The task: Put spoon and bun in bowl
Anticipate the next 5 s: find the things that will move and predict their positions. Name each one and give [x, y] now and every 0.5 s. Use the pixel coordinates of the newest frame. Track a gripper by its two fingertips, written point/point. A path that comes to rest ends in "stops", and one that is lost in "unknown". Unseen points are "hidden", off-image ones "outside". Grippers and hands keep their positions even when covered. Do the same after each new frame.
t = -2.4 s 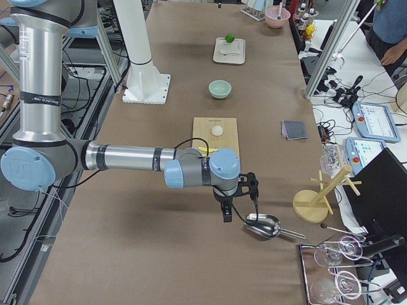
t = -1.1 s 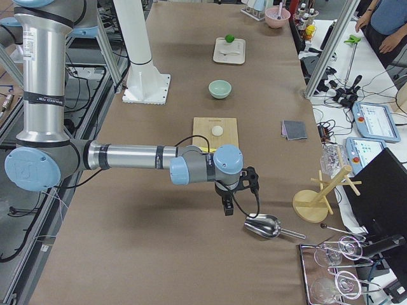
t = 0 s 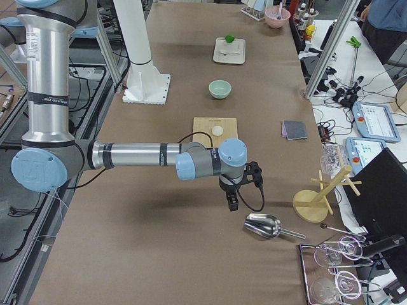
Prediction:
left gripper (near arm): [233, 211]/[233, 208] [239, 211]/[238, 208] [241, 214]/[240, 211] [242, 218]/[242, 214] [239, 190]/[239, 187] [236, 160]/[235, 157] [232, 133]/[231, 131] [226, 132]/[225, 129] [219, 131]/[218, 128] stops
right gripper (far arm): outside outside outside outside outside outside [240, 30]/[240, 29] [238, 41]/[238, 39] [236, 52]/[236, 49] stops

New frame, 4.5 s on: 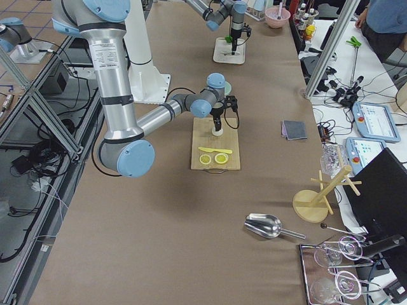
white round bun: [218, 130] [218, 130] [218, 130] [218, 130] [218, 130] [218, 127] [219, 115] [220, 100] [219, 90] stops
white spoon: [229, 53] [229, 53] [229, 53] [230, 56] [231, 58] [231, 65] [227, 77] [222, 90] [226, 86] stops
left gripper (near arm): [218, 132]/[218, 128] [219, 132]/[219, 129] [219, 132]/[219, 129] [220, 132]/[220, 128] [220, 131]/[220, 128] [220, 126]/[220, 123] [221, 114]/[221, 111] [223, 99]/[223, 97] [219, 89]/[219, 86] [221, 91]/[221, 88] [226, 100]/[226, 97]
right gripper (far arm): [233, 55]/[233, 53] [235, 55]/[235, 52] [236, 55]/[236, 53] [236, 58]/[236, 56] [236, 60]/[236, 59] [235, 67]/[235, 65] [231, 78]/[231, 76] [225, 91]/[225, 88] [233, 55]/[233, 52] [232, 47]/[232, 44] [231, 38]/[231, 35]

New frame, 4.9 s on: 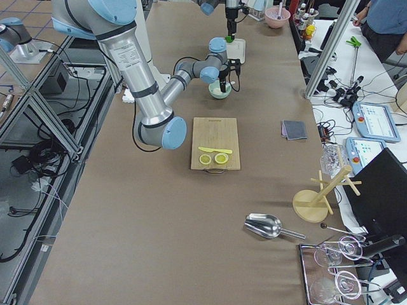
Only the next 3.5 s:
left gripper (near arm): [223, 93]/[223, 90] [239, 132]/[239, 129] [247, 160]/[248, 157] [249, 180]/[252, 177] [252, 201]/[256, 198] [253, 211]/[257, 208] stops
right gripper (far arm): [231, 41]/[231, 38] [230, 25]/[230, 23] outside outside outside outside outside outside

